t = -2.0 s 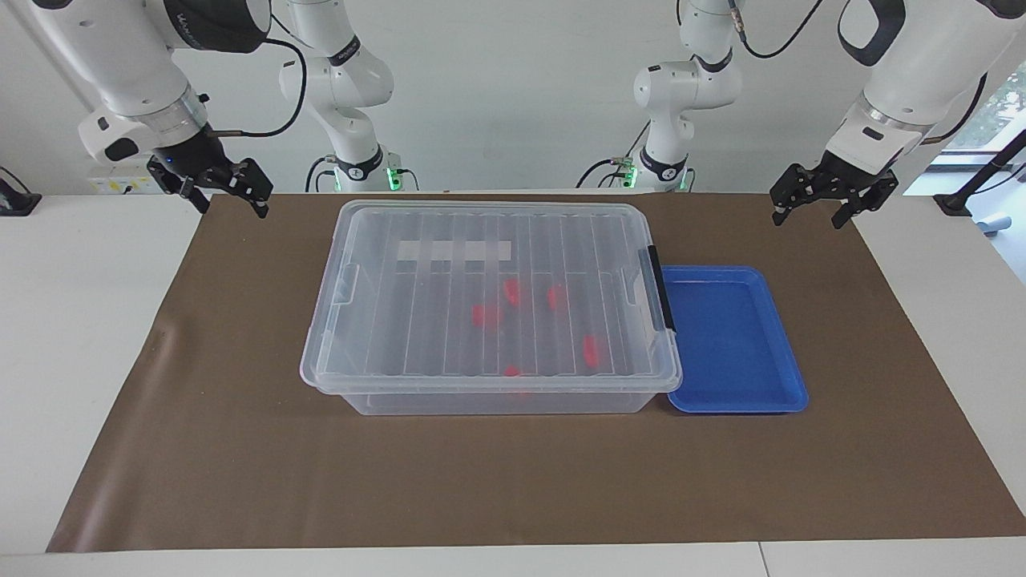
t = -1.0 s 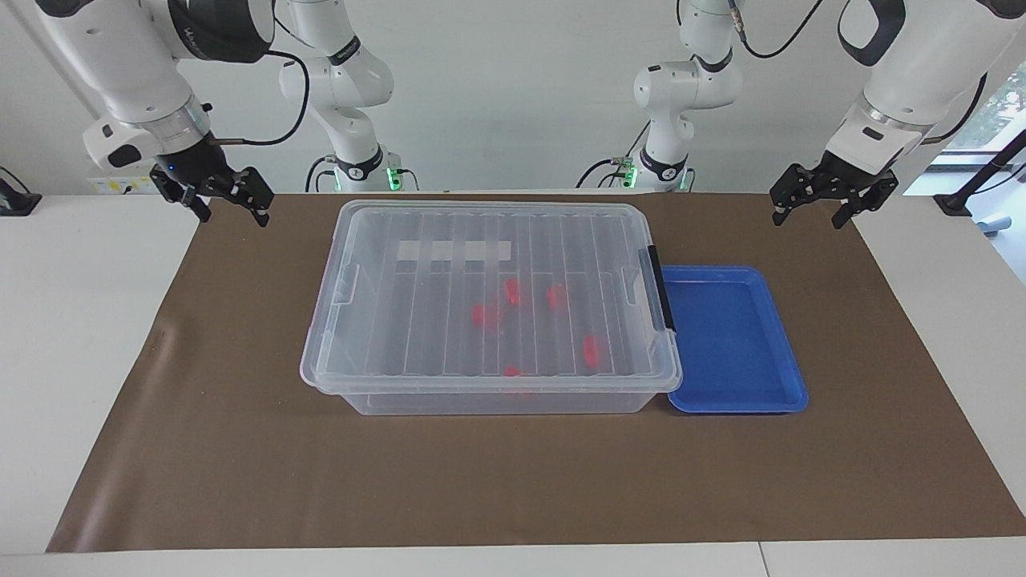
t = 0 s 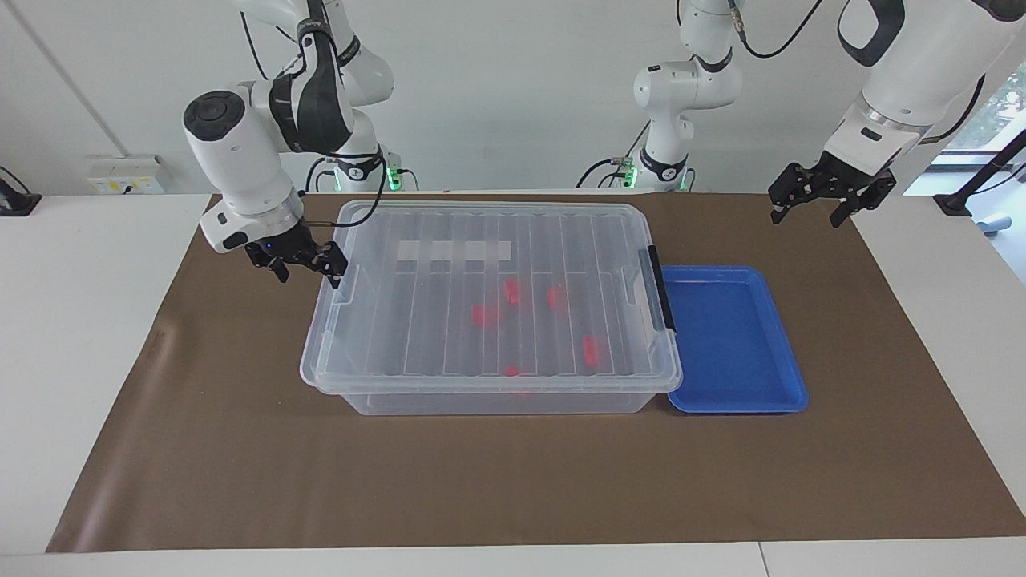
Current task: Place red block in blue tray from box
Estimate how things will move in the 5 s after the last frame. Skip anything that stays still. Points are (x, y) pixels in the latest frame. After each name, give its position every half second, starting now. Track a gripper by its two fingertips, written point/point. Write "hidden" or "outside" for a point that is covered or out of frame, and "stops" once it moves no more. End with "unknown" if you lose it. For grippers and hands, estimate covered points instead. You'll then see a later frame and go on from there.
clear plastic box lid: (492, 288) (479, 288) (450, 288) (412, 287) (379, 285) (375, 285) stops
robot's left gripper: (779, 219)/(834, 221) (778, 217)/(833, 219) (778, 217)/(834, 219) (773, 217)/(828, 219) (705, 219)/(760, 224) (635, 236)/(687, 243) (587, 271)/(635, 277) (569, 304)/(614, 309) (563, 332)/(606, 335) (563, 337)/(604, 340) (581, 344)/(596, 345)
robot's right gripper: (287, 279)/(335, 284) (270, 283)/(317, 287) (242, 283)/(290, 286) (196, 279)/(245, 280) (178, 275)/(227, 275) (170, 273)/(219, 273) (166, 266)/(217, 265) (168, 233)/(225, 230) (201, 213)/(256, 211) stops

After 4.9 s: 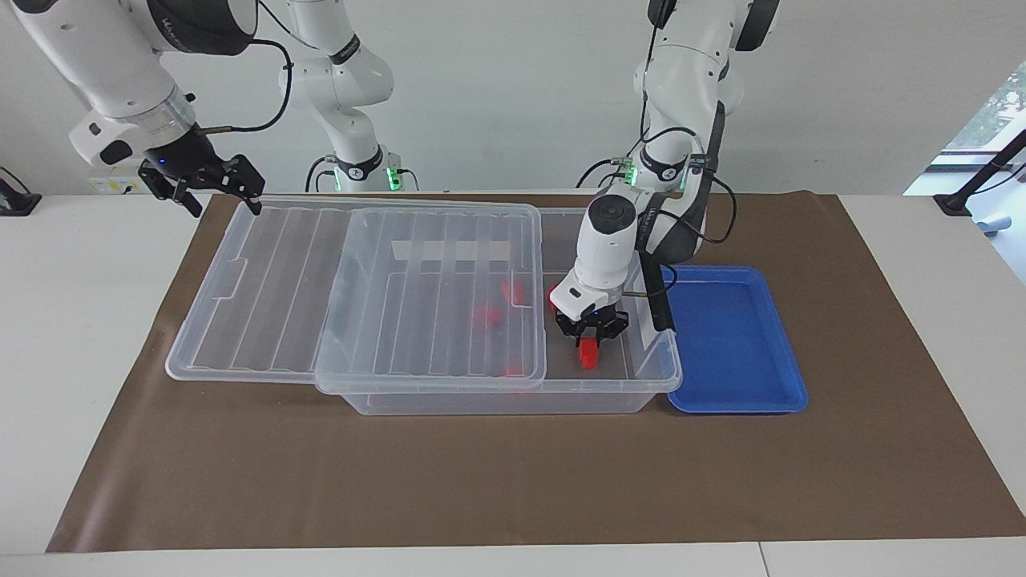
clear plastic box lid: (369, 285) (369, 285) (369, 285) (369, 285) (369, 285) (369, 285) (369, 285) (378, 286) (417, 288) (458, 288) (472, 288)
red block: (588, 351) (597, 339) (607, 319) (668, 286) (734, 309) (731, 332) (725, 346) stops
robot's left gripper: (580, 343)/(596, 345) (586, 334)/(602, 335) (608, 285)/(626, 285) (664, 269)/(682, 267) (730, 301)/(747, 300) (718, 326)/(733, 325) (711, 338)/(730, 337) (705, 334)/(749, 332) (726, 293)/(774, 289) (769, 241)/(821, 239) (791, 201)/(844, 198)
robot's right gripper: (201, 212)/(256, 211) (201, 212)/(256, 211) (199, 213)/(254, 212) (189, 217)/(246, 216) (183, 241)/(196, 241) (177, 268)/(178, 268) (198, 286)/(199, 286) (212, 287)/(212, 287) (249, 291)/(250, 291) (289, 292)/(290, 292) (303, 291)/(304, 291)

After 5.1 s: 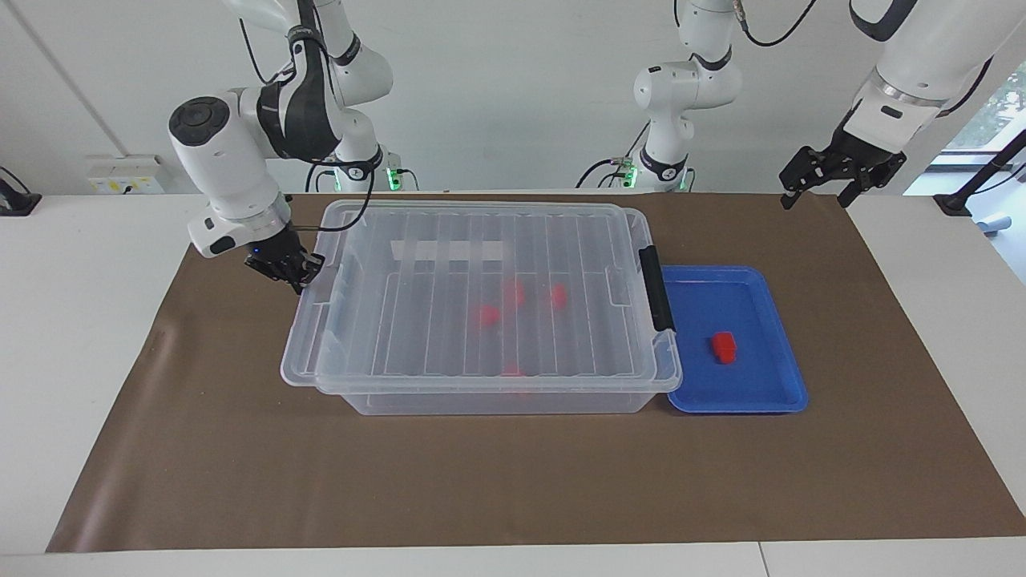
robot's right gripper: (304, 291)/(304, 291) (312, 291)/(313, 291) (315, 290)/(316, 290) (317, 290)/(318, 290) (317, 290)/(318, 290) (317, 287)/(317, 287) (276, 234)/(277, 234) (213, 208)/(247, 212) (185, 208)/(238, 215) (193, 211)/(248, 217) (191, 208)/(247, 212)

